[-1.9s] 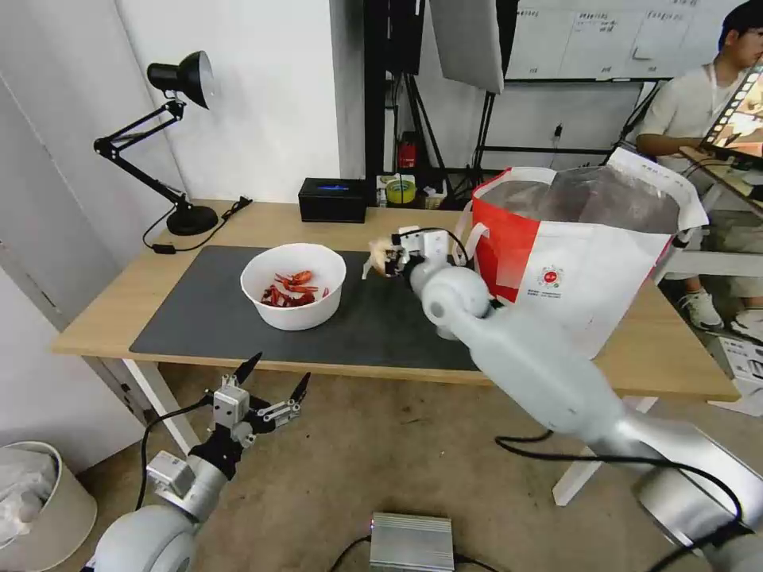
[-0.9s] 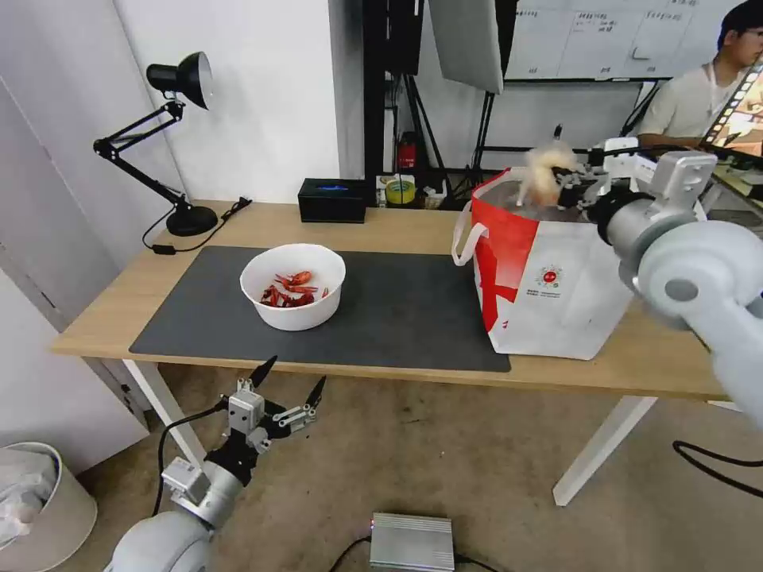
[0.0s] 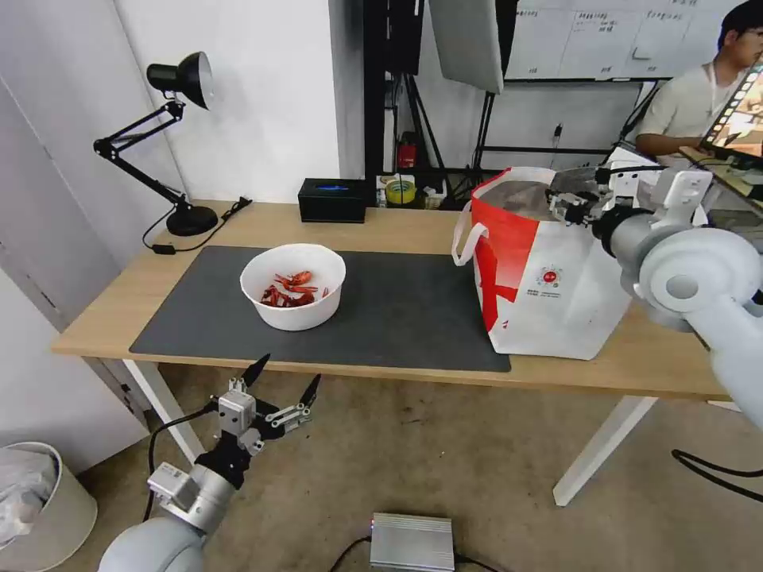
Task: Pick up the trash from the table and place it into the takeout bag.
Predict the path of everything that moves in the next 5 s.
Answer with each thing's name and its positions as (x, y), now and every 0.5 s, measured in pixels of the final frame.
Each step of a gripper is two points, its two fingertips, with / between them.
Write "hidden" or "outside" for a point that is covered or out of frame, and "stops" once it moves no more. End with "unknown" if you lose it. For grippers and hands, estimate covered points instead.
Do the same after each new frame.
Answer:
robot's left gripper: (267, 357)/(320, 377) (262, 356)/(316, 376) (261, 355)/(314, 374) (261, 358)/(314, 376) (260, 359)/(313, 377) (242, 346)/(294, 359) (179, 244)/(231, 246) (206, 245)/(251, 246) (233, 270)/(274, 274) (227, 279)/(268, 284) (232, 281)/(268, 284)
robot's right gripper: (582, 191)/(548, 189) (569, 176)/(515, 171) (488, 228)/(441, 240) (483, 298)/(438, 317) (490, 332)/(444, 350) stops

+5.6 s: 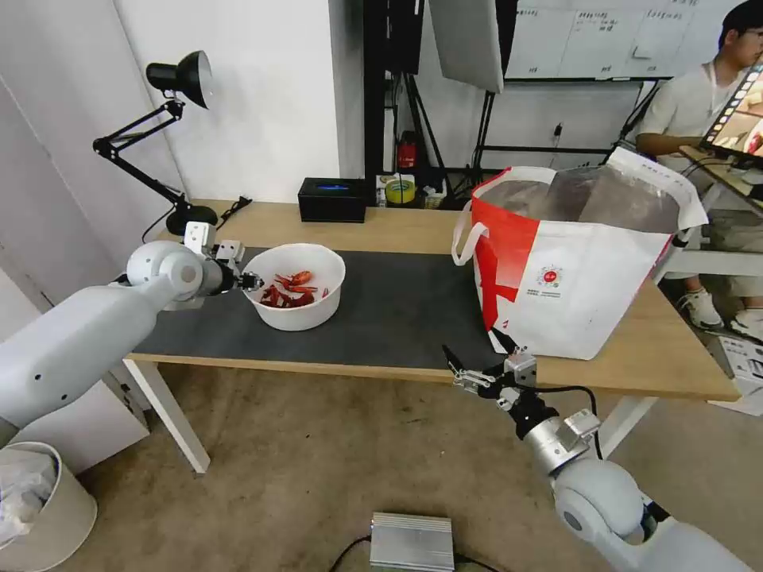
white bowl with crayfish shells: (293, 286) (296, 290) (316, 269) (342, 253) (387, 213) (432, 173) (478, 141) (516, 132) (528, 139) (535, 148) (546, 150)
robot's left gripper: (252, 281)/(262, 282) (258, 276)/(259, 276) (275, 255)/(275, 255) (301, 238)/(301, 238) (339, 206)/(339, 206) (374, 142)/(374, 142) (421, 127)/(421, 127) (460, 123)/(461, 123) (468, 135)/(468, 135) (472, 144)/(472, 144) (480, 143)/(480, 143)

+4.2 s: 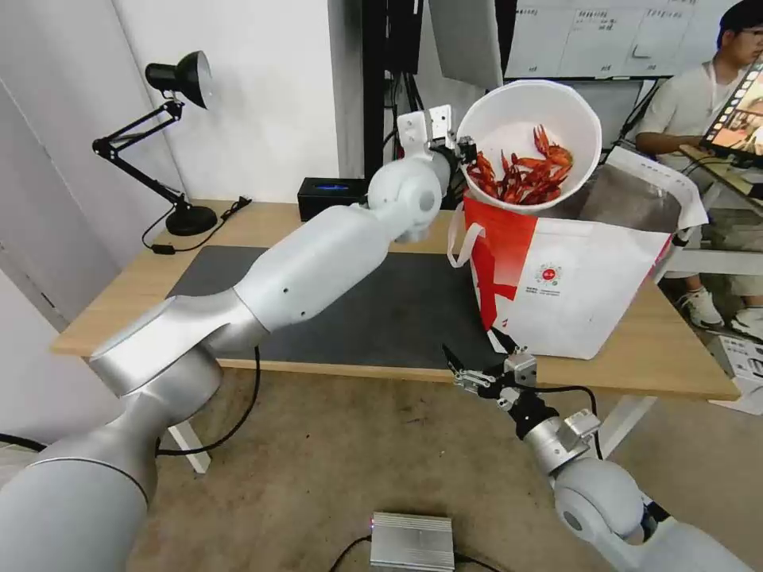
white bowl with crayfish shells: (528, 147) (539, 149) (550, 151) (550, 164) (535, 194) (522, 217) hidden hidden hidden hidden hidden
robot's left gripper: (470, 138)/(470, 138) (470, 146)/(470, 146) (489, 142)/(489, 142) (491, 151)/(491, 151) (496, 173)/(498, 173) (485, 169)/(515, 170) (442, 171)/(496, 171) (343, 203)/(389, 202) (257, 259)/(302, 255) (217, 284)/(269, 288) (185, 349)/(241, 349)

